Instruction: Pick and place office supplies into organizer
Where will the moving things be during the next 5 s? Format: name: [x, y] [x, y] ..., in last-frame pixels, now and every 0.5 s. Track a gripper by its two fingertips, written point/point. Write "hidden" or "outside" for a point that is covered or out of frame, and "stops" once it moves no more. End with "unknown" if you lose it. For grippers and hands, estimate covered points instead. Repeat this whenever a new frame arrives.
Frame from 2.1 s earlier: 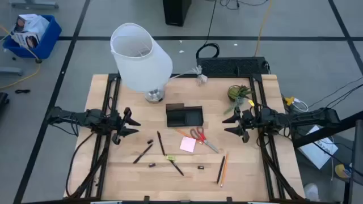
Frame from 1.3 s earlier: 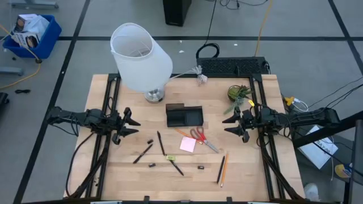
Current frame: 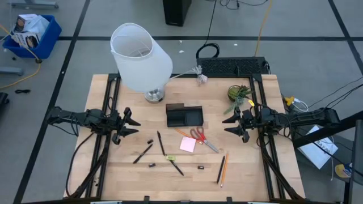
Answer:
robot's right gripper: [224, 130]/[222, 124] [224, 129]/[222, 122] [224, 129]/[222, 123] [218, 136]/[218, 131] [196, 137]/[198, 130] [190, 139]/[192, 132] [189, 137]/[191, 132] [188, 137]/[191, 133] [189, 137]/[191, 133] [189, 138]/[190, 136] [185, 143]/[186, 142]

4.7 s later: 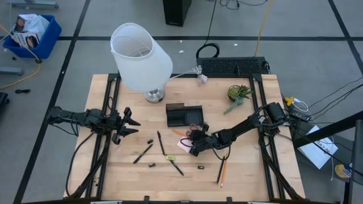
orange pencil: [187, 136] [183, 143] stops
pink sticky note pad: [186, 144] [184, 150] stops
robot's right gripper: [188, 139]/[189, 137] [184, 144]/[185, 141] [184, 144]/[184, 142] [185, 145]/[185, 143] [186, 146]/[186, 142] [184, 148]/[185, 142] [185, 144]/[185, 139] [190, 144]/[190, 138] stops

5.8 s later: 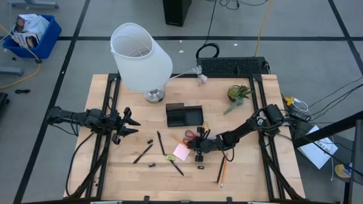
red-handled scissors: [195, 139] [194, 137] [187, 131] [181, 119] [173, 110] [168, 103] [167, 104] [167, 105] [168, 108] stops
robot's right gripper: [188, 143]/[188, 142] [186, 139]/[186, 139] [177, 136]/[177, 136] [175, 120]/[175, 119] [166, 111]/[166, 110] [158, 105]/[158, 104] [160, 105]/[160, 104] [160, 105]/[160, 103] [159, 109]/[159, 107] [158, 133]/[159, 131] [173, 157]/[172, 155]

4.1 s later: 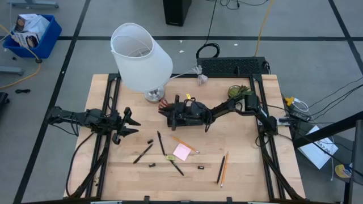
robot's right gripper: [158, 111]/[159, 109] [160, 140]/[160, 138] [176, 160]/[176, 157] [194, 162]/[195, 154] [198, 169]/[199, 160] [202, 168]/[204, 160] [201, 171]/[202, 163] [199, 171]/[199, 163] [199, 171]/[199, 164] [199, 169]/[199, 166] [199, 169]/[199, 168]

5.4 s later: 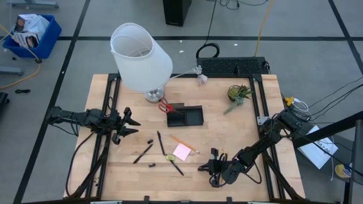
small black pencil sharpener: [201, 169] [201, 169] [201, 169] [201, 169] [199, 167] [193, 159] [184, 140] [180, 125] [181, 120] hidden hidden
robot's right gripper: [199, 169]/[199, 168] [199, 169]/[199, 168] [199, 169]/[199, 168] [199, 169]/[199, 168] [199, 168]/[199, 168] [192, 162]/[192, 162] [181, 138]/[181, 138] [179, 122]/[179, 121] [178, 119]/[178, 119] [178, 119]/[178, 118] [175, 124]/[175, 121]

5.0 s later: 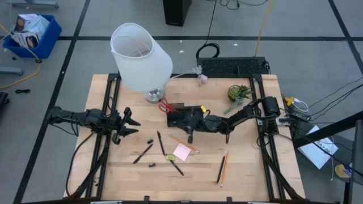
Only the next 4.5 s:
robot's right gripper: [175, 125]/[175, 122] [178, 150]/[178, 147] [184, 167]/[183, 164] [183, 165]/[183, 162] [183, 164]/[183, 162] [183, 164]/[183, 161] [183, 164]/[183, 162] [183, 164]/[183, 162] [185, 151]/[185, 149] [193, 152]/[193, 148]

